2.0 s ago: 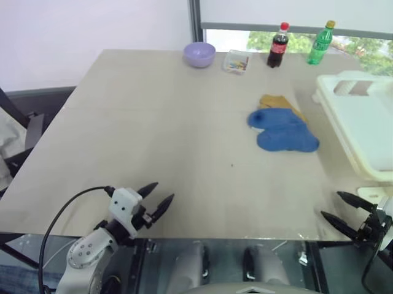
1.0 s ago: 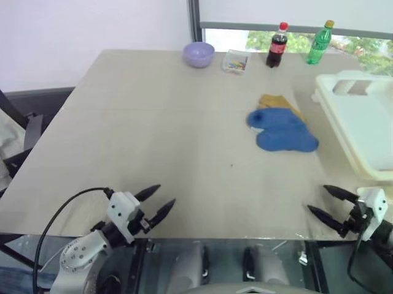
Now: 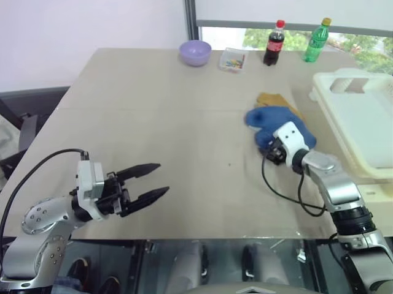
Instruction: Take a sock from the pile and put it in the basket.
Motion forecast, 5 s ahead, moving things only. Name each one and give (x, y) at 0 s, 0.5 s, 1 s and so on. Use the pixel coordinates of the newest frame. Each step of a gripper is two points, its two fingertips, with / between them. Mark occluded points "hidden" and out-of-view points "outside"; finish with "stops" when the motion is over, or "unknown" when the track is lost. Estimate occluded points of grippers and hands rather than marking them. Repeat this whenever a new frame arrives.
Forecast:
blue sock: (285, 137) (267, 147) (232, 169) (214, 178) (217, 181) (220, 184) (231, 182) stops
right gripper: (274, 136)/(261, 150) (257, 153)/(252, 158) (230, 171)/(223, 180) (224, 167)/(215, 182) (236, 173)/(231, 182) (249, 179)/(247, 182) (259, 183)/(257, 185) (284, 181)/(274, 192) (258, 126)/(246, 138) (248, 114)/(241, 121) (249, 114)/(246, 117)

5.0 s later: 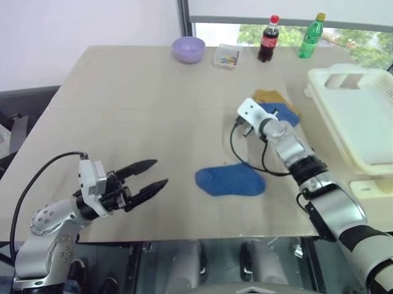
blue sock: (271, 115) (236, 127) (280, 113) (282, 113) (282, 113) (280, 112) (279, 112) (277, 112) (275, 112) (255, 123) (222, 142)
mustard yellow sock: (274, 116) (235, 126) (281, 116) (284, 116) (284, 116) (283, 116) (281, 116) stops
mustard yellow sock: (277, 102) (238, 114) (283, 102) (286, 102) (286, 102) (286, 102) (283, 102) stops
left gripper: (158, 160)/(169, 179) (159, 162)/(170, 181) (162, 163)/(173, 182) (163, 163)/(173, 183) (163, 164)/(173, 183) (163, 164)/(173, 183) (164, 164)/(175, 183) (165, 164)/(175, 183) stops
right gripper: (249, 114)/(246, 117) (215, 129)/(212, 132) (258, 112)/(255, 115) (258, 110)/(247, 121) (259, 111)/(255, 115) (254, 106)/(250, 111) (242, 108)/(232, 120) (249, 109)/(243, 116) (253, 109)/(250, 113) (233, 122)/(231, 125) (211, 138)/(209, 141)

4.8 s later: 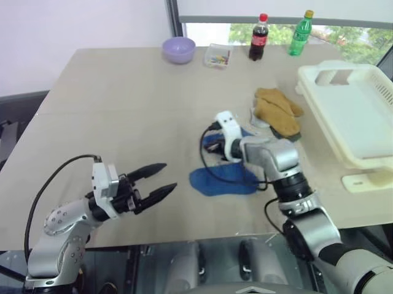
blue sock: (225, 179) (225, 179) (225, 179) (225, 179) (226, 179) (227, 179) (228, 179) (228, 179) (229, 179) (232, 179) (235, 183)
blue sock: (228, 140) (212, 144) (212, 144) (212, 144) (213, 151) (214, 157) (217, 166) (226, 174) (229, 176) (232, 174) (236, 178)
left gripper: (167, 164)/(177, 183) (168, 164)/(178, 183) (168, 148)/(177, 165) (179, 130)/(190, 141) (180, 143)/(188, 151) (182, 155)/(186, 160) (187, 169)/(188, 171) (197, 177)/(197, 179) (200, 176)/(201, 178) (206, 165)/(207, 167) (211, 179)/(211, 182)
right gripper: (207, 145)/(204, 148) (217, 127)/(216, 130) (236, 148)/(232, 152) (237, 146)/(235, 149) (241, 151)/(239, 154) (245, 156)/(243, 159) (251, 165)/(250, 167) (258, 174)/(257, 177) (265, 168)/(255, 181) (261, 160)/(247, 184) (268, 167)/(255, 181)

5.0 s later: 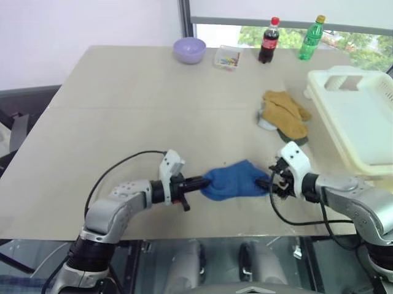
left gripper: (211, 179)/(211, 182) (211, 179)/(211, 182) (211, 177)/(211, 179) (213, 176)/(214, 179) (212, 179)/(212, 182) (212, 182)/(213, 184) (213, 183)/(213, 185) (213, 184)/(213, 186) (206, 173)/(214, 186) (203, 180)/(207, 186) (224, 182)/(223, 185)
right gripper: (268, 167)/(255, 181) (263, 173)/(261, 175) (263, 177)/(262, 179) (270, 178)/(269, 180) (271, 165)/(263, 174) (262, 157)/(254, 172) (250, 164)/(246, 181) (238, 171)/(238, 190) (238, 173)/(237, 194) (237, 174)/(237, 194) (235, 173)/(235, 192)

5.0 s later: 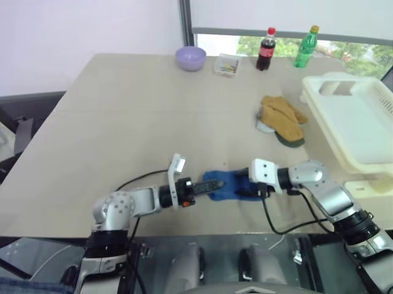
blue sock: (236, 186) (236, 185) (233, 186) (232, 186) (232, 186) (232, 186) (232, 185) (235, 184) (241, 185) (244, 187) (245, 188)
blue sock: (236, 184) (236, 183) (233, 184) (232, 185) (232, 185) (232, 185) (232, 184) (235, 183) (241, 184) (244, 185) (245, 186)
left gripper: (224, 182)/(223, 185) (223, 180)/(222, 183) (227, 195)/(226, 198) (225, 207)/(224, 209) (220, 214)/(218, 217) (221, 202)/(219, 205) (218, 186)/(217, 189) (223, 177)/(222, 180) (240, 168)/(239, 171) (244, 167)/(244, 171) (245, 168)/(245, 172)

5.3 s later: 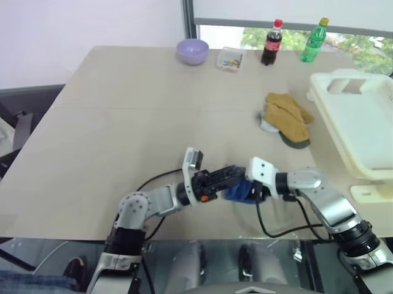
blue sock: (246, 188) (248, 188) (249, 189) (249, 189) (250, 190) (245, 191) (258, 181) (293, 162) (334, 143) (375, 124) (377, 127)
blue sock: (246, 187) (248, 187) (249, 188) (249, 188) (250, 188) (245, 190) (258, 180) (293, 161) (334, 142) (375, 123) (377, 126)
left gripper: (246, 168)/(246, 172) (245, 165)/(247, 171) (250, 162)/(252, 169) (255, 162)/(257, 168) (255, 162)/(257, 168) (253, 164)/(254, 168) (222, 171)/(228, 197) (236, 161)/(243, 187) (251, 145)/(260, 171) (265, 129)/(276, 156) (265, 131)/(276, 158)
right gripper: (235, 174)/(236, 195) (252, 173)/(249, 196) (274, 170)/(266, 187) (268, 166)/(255, 186) (264, 177)/(253, 190) (249, 190)/(248, 192) (265, 183)/(263, 185) (301, 161)/(300, 163) (344, 139)/(343, 142) (387, 117)/(386, 120) (391, 115)/(391, 119)

